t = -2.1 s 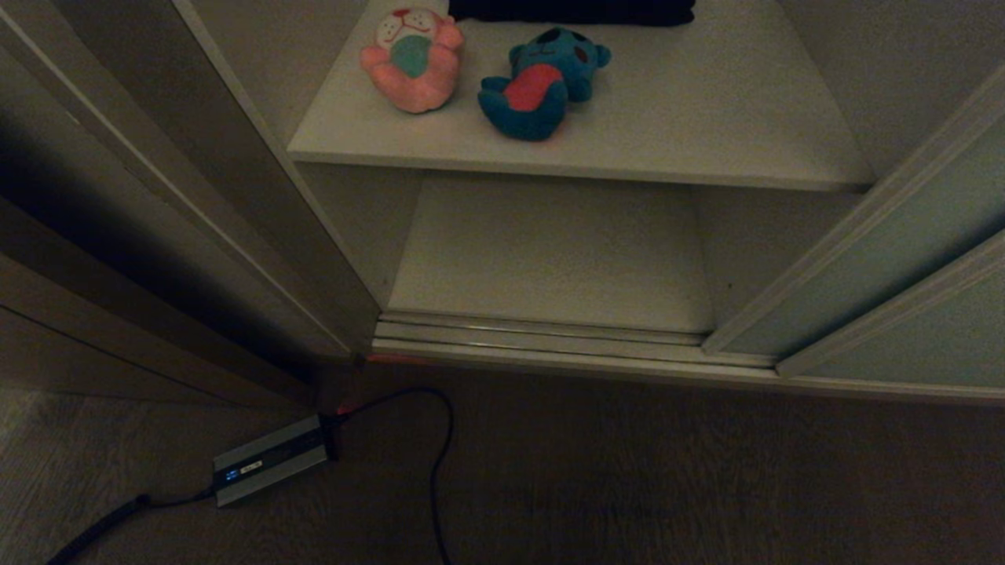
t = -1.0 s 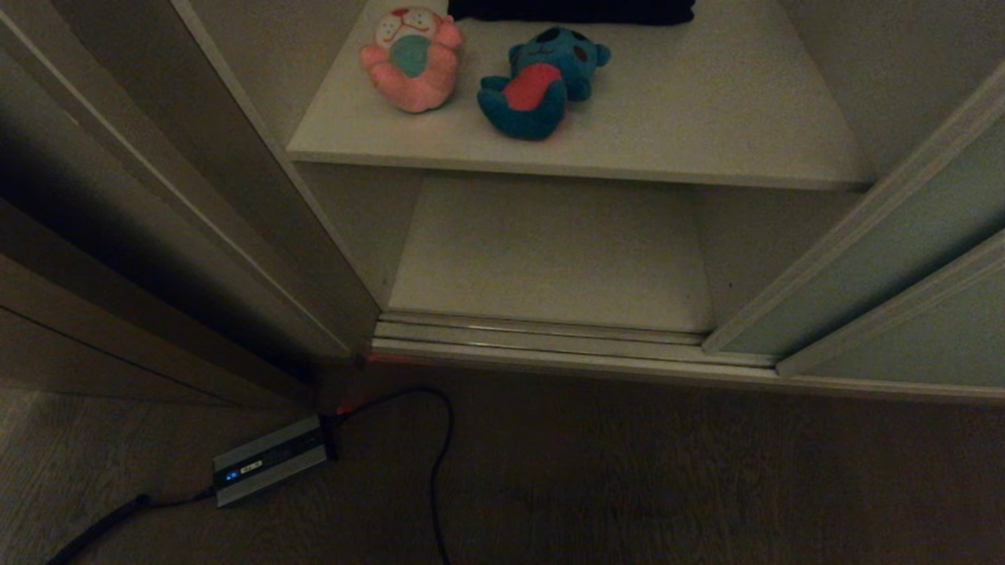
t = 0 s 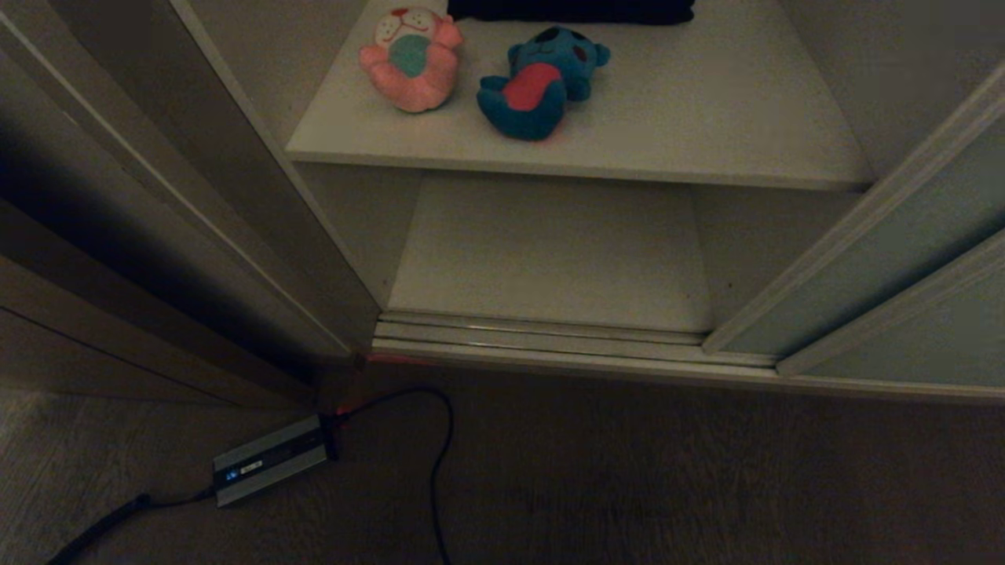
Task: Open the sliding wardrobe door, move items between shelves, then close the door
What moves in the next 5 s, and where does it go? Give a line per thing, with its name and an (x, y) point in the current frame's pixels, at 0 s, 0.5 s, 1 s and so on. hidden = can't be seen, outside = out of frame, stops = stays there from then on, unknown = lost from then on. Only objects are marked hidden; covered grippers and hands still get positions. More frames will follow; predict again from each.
frosted glass sliding wardrobe door: (930, 331) (930, 331) (926, 325) (914, 306) (896, 272) (873, 230) (848, 209) (837, 204) (826, 199) (818, 196) (818, 196)

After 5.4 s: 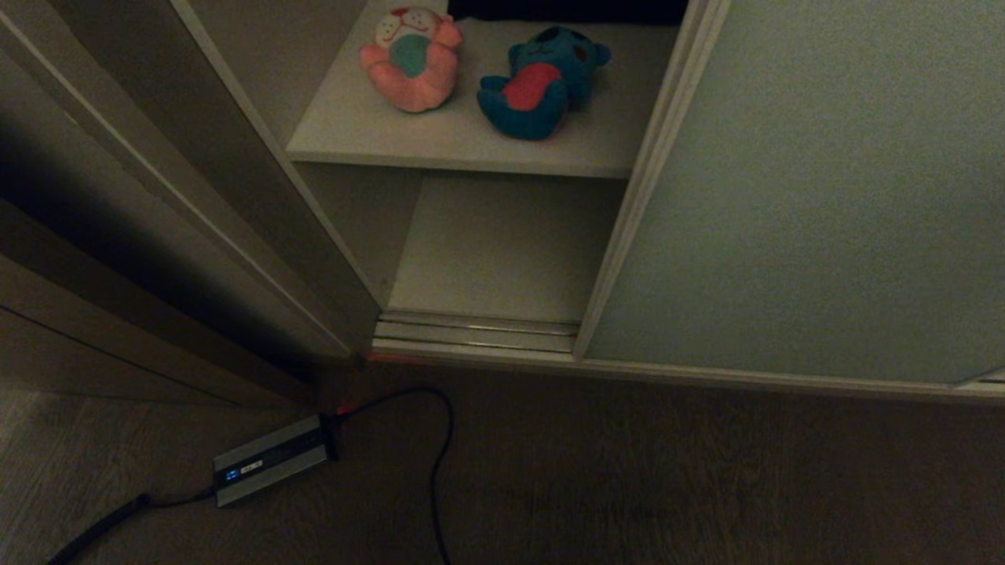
frosted glass sliding wardrobe door: (818, 196) (818, 196) (818, 196) (818, 196) (818, 196) (818, 196) (818, 196) (817, 196) (810, 195) (794, 192) (771, 186)

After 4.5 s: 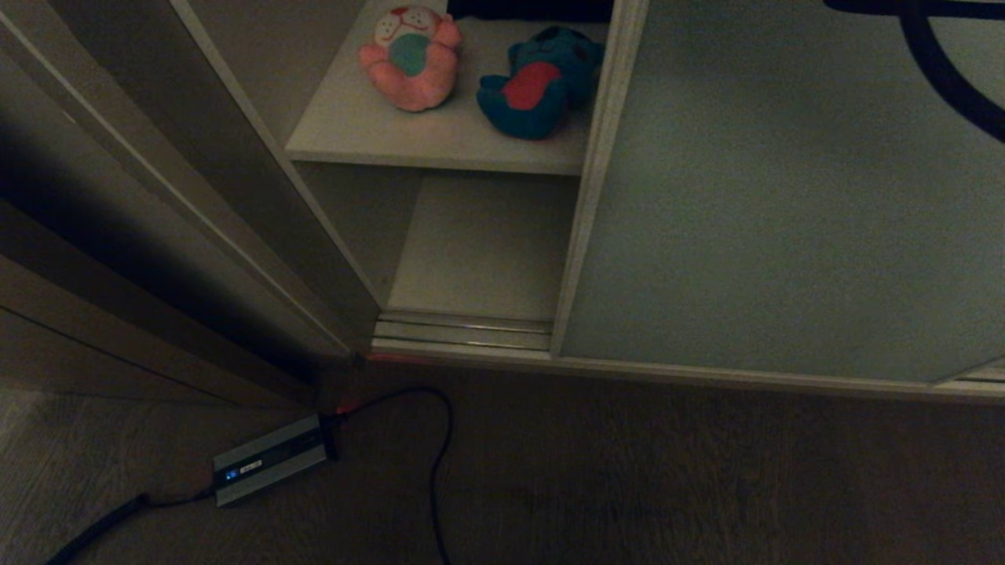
frosted glass sliding wardrobe door: (793, 191) (769, 186) (753, 182) (744, 179) (743, 179) (743, 179) (743, 179) (743, 179) (743, 179) (740, 178) (724, 175)

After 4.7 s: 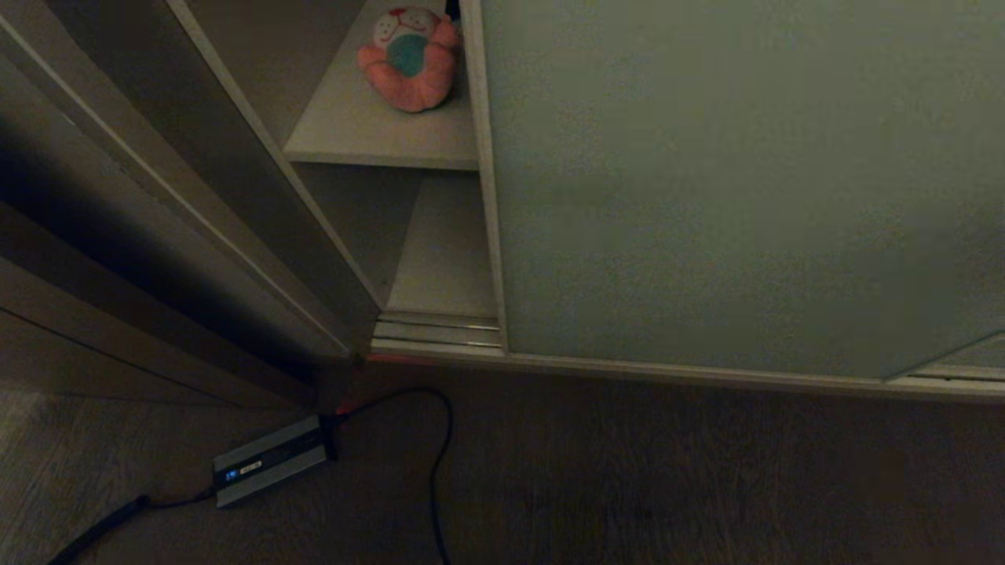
frosted glass sliding wardrobe door: (738, 177) (711, 174) (684, 170) (659, 166) (650, 165) (642, 164) (630, 162) (617, 159) (603, 157) stops

